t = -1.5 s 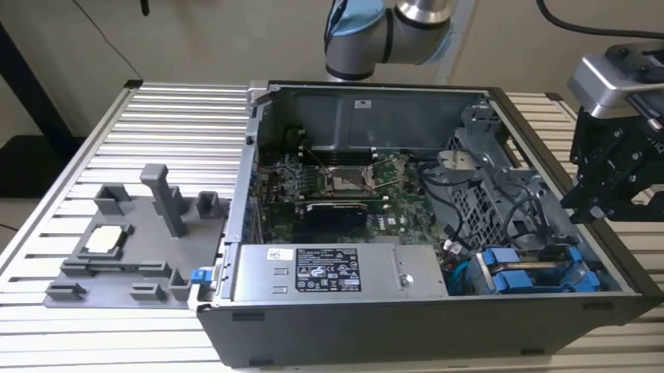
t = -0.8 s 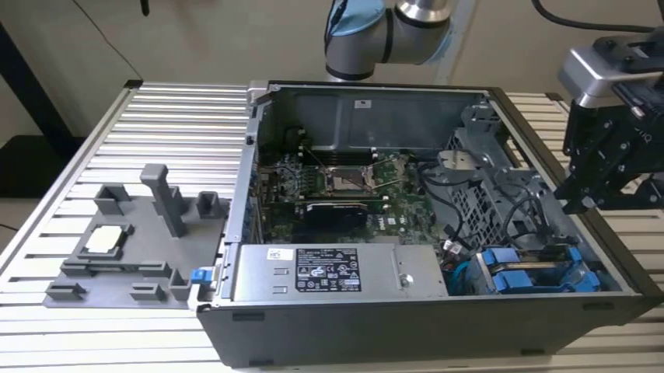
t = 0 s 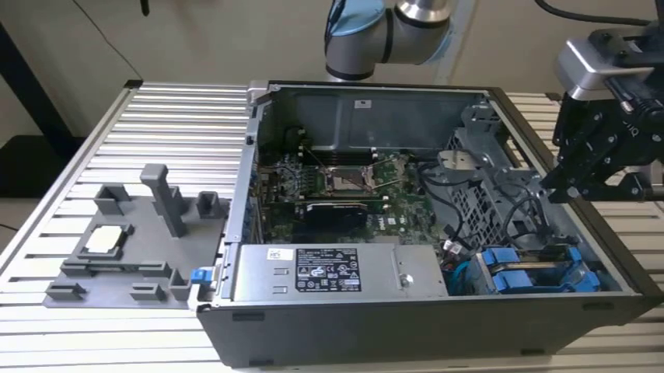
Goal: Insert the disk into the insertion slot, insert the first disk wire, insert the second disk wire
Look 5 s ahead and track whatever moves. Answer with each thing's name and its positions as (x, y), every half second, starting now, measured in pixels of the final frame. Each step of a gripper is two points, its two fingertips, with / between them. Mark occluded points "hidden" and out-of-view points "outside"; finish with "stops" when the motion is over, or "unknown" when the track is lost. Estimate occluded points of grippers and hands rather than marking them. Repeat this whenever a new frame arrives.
gripper: (554, 185)/(561, 197) (545, 180)/(552, 192) (538, 177)/(545, 189) (526, 174)/(532, 186) (513, 174)/(519, 186) (503, 173)/(508, 185) (492, 171)/(497, 184) (486, 171)/(491, 183) (479, 172)/(484, 184) (474, 172)/(480, 184) (469, 172)/(475, 184)

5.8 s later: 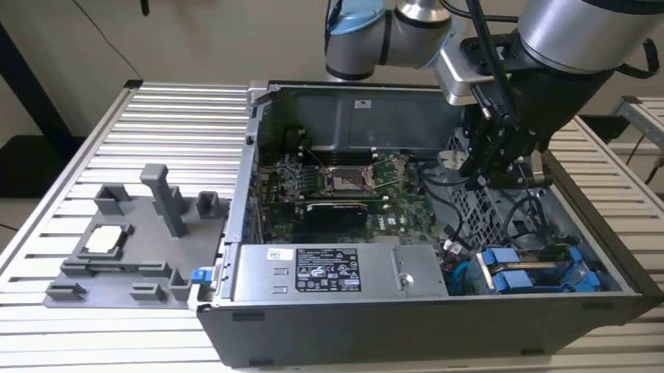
black disk cable: (442, 183) (443, 183) (443, 183) (443, 183) (443, 183) (444, 184) (448, 186) (453, 188) (460, 189) (468, 190) (474, 193)
gripper: (469, 174)/(475, 185) (470, 174)/(475, 185) (471, 177)/(474, 182) (471, 178)/(473, 182) (471, 178)/(473, 182) (472, 178)/(474, 182) (477, 182)/(479, 186) (487, 189)/(489, 193) (498, 197)/(500, 201) (508, 206)/(511, 211) (516, 214)/(518, 219)

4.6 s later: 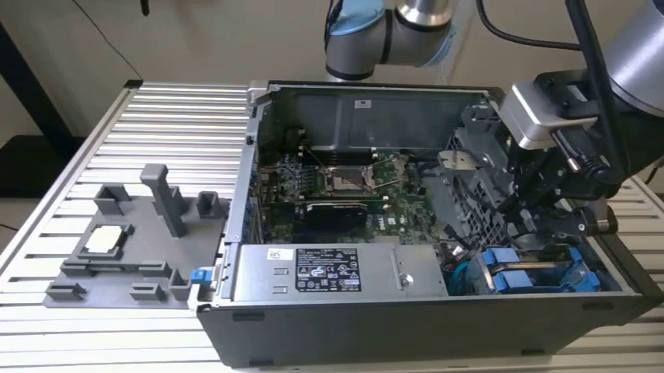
black disk cable: (469, 191) (475, 193) (480, 196) (483, 198) (486, 199) (488, 201) (490, 202) (490, 202) (491, 204) stops
gripper: (510, 208)/(512, 213) (517, 216)/(519, 220) (521, 222)/(523, 227) (524, 229)/(526, 233) (532, 233)/(534, 237) (534, 234)/(536, 239) (535, 236)/(537, 240) (535, 236)/(537, 241) (536, 238)/(539, 243) stops

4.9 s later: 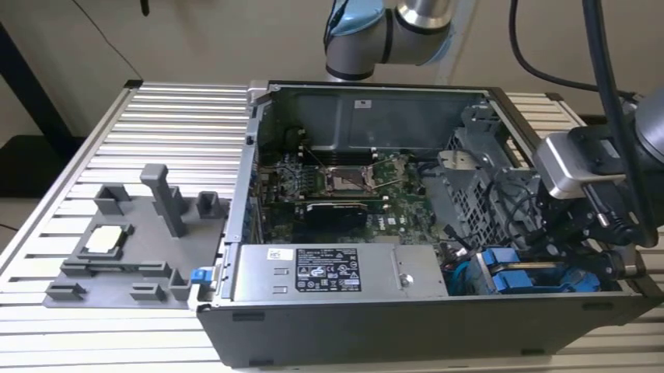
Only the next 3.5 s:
gripper: (539, 241)/(541, 246) (539, 242)/(541, 247) (538, 244)/(540, 249) (538, 244)/(540, 249) (537, 240)/(542, 252) (543, 233)/(548, 245) (553, 221)/(559, 233) (555, 218)/(561, 230)

